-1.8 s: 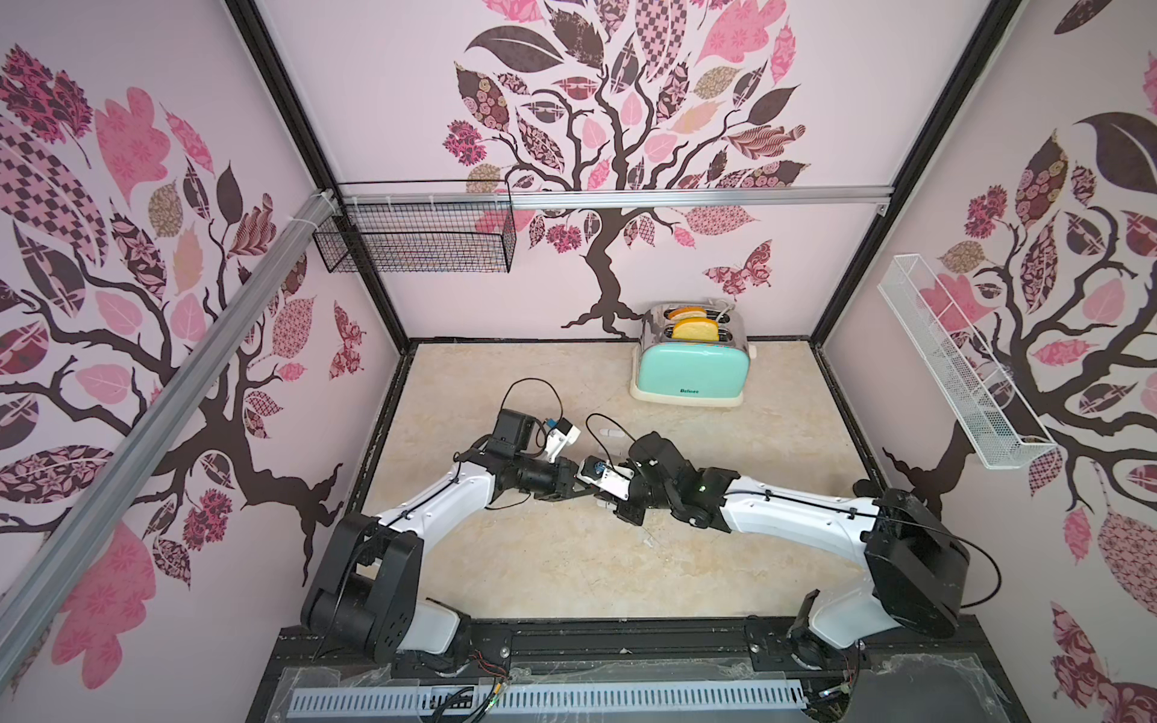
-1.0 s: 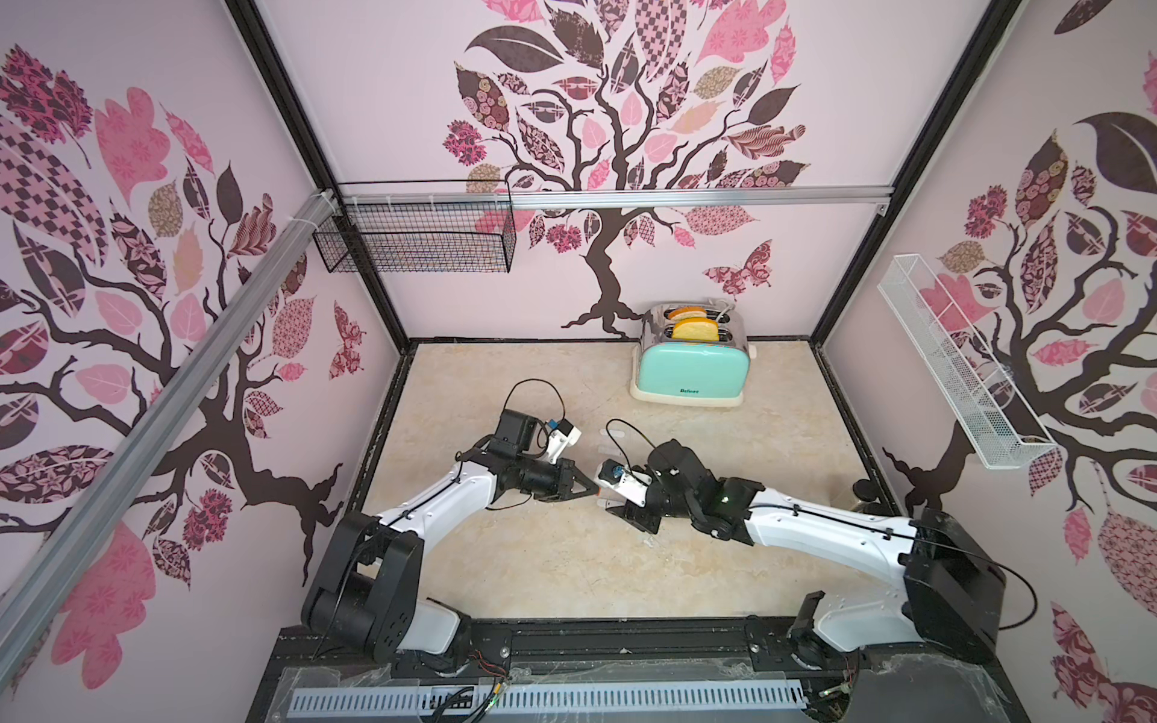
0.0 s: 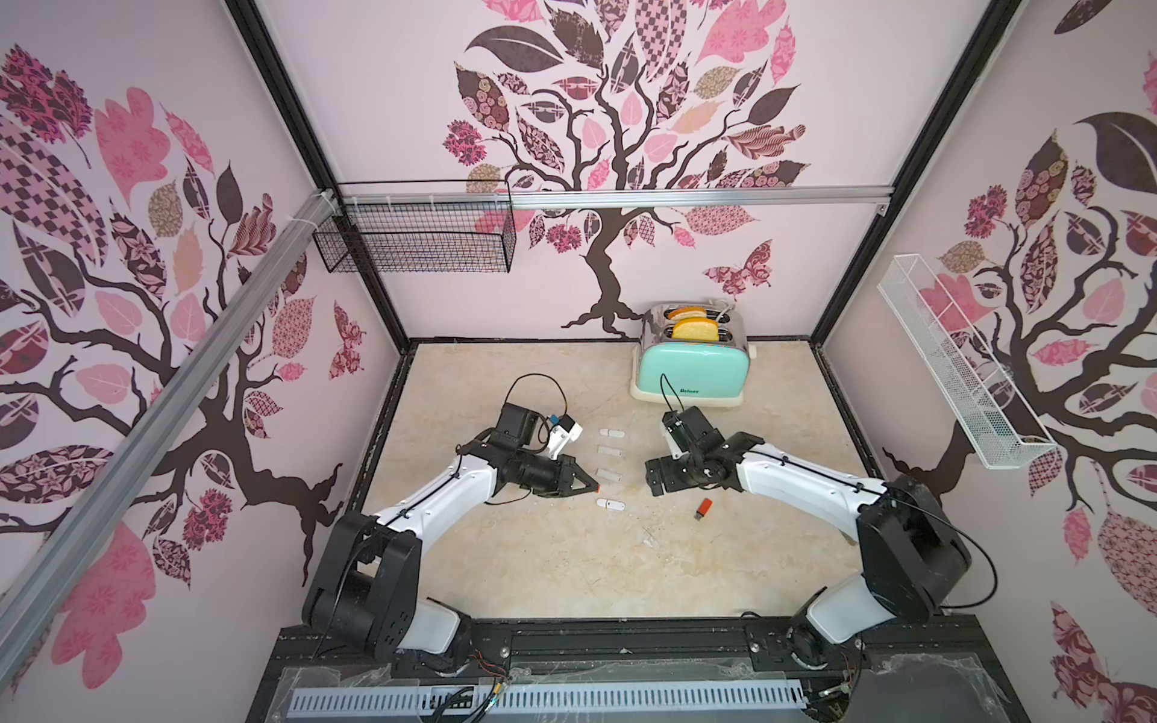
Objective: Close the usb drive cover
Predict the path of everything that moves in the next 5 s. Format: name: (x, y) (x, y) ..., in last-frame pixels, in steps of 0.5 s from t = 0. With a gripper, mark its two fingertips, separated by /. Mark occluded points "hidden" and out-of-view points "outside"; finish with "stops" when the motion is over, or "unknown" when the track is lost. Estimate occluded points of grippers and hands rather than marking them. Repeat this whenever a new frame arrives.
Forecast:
red usb drive: (703, 510) (704, 511) (705, 513) (702, 516) (699, 519) (684, 517) (654, 511) (624, 504) (618, 502) (615, 502) hidden
robot's right gripper: (648, 479)/(689, 470) (657, 493)/(696, 492) (670, 503)/(711, 504) (683, 519)/(713, 519) (687, 522)/(702, 519) (692, 521)/(699, 520) (659, 520)/(665, 517) (625, 513)/(630, 508) (617, 509)/(621, 502) stops

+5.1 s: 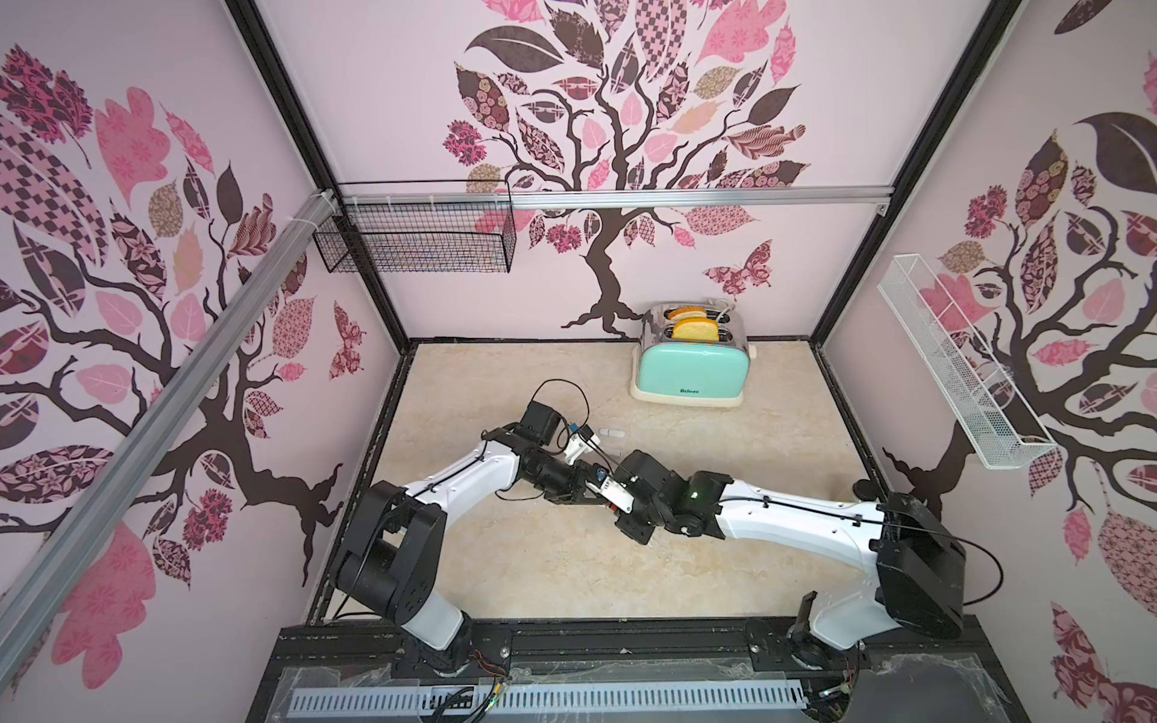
red usb drive: hidden hidden (615, 505) (616, 504) hidden hidden (620, 511) (610, 520) (605, 529) stops
robot's left gripper: (603, 501)/(607, 501) (605, 498)/(608, 497) (603, 495)/(606, 494) (602, 493)/(605, 493) (596, 494)/(604, 494) (558, 474)/(584, 474) (508, 452)/(545, 453) (489, 444)/(531, 448) (485, 442)/(528, 447) (472, 439)/(517, 444) (473, 440)/(515, 445)
robot's right gripper: (615, 514)/(618, 507) (611, 510)/(615, 503) (607, 505)/(611, 499) (605, 503)/(608, 496) (602, 499)/(605, 493) (620, 493)/(623, 487) (623, 515)/(626, 508) (617, 528)/(619, 521) (614, 535)/(616, 528) (605, 544)/(608, 524) (630, 521)/(644, 486)

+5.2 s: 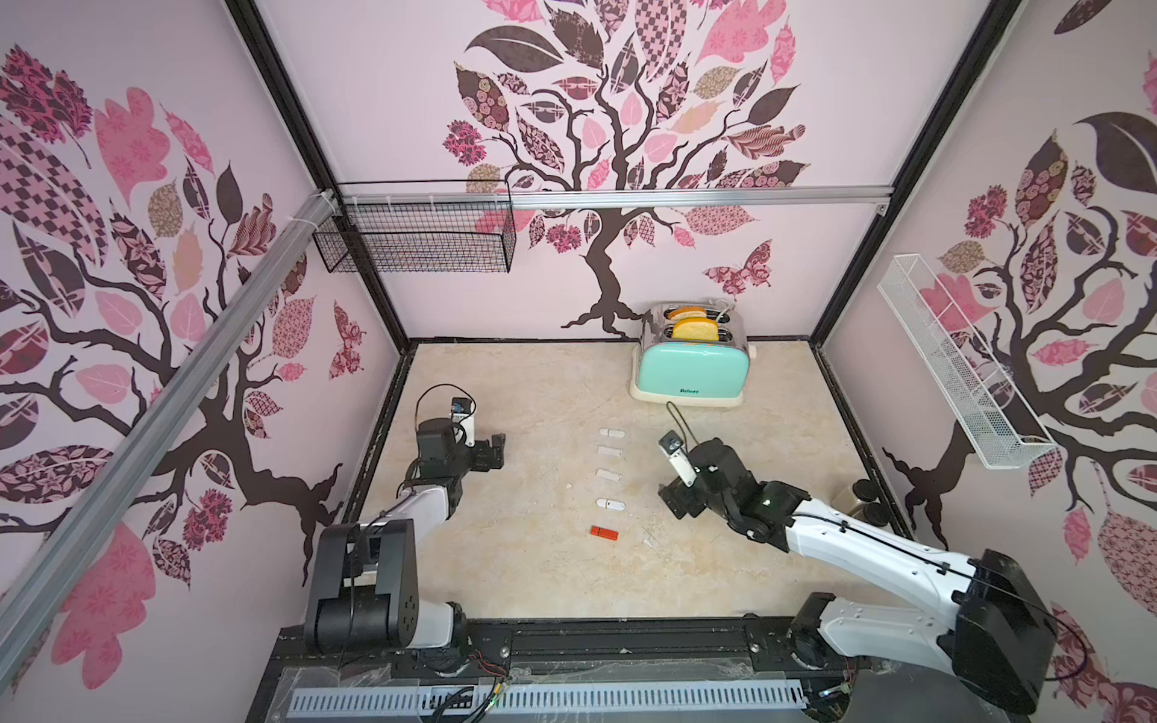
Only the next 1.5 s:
robot's right gripper: (662, 486)/(696, 454) (722, 450)/(769, 443) (734, 439)/(780, 439) (732, 429)/(777, 429)

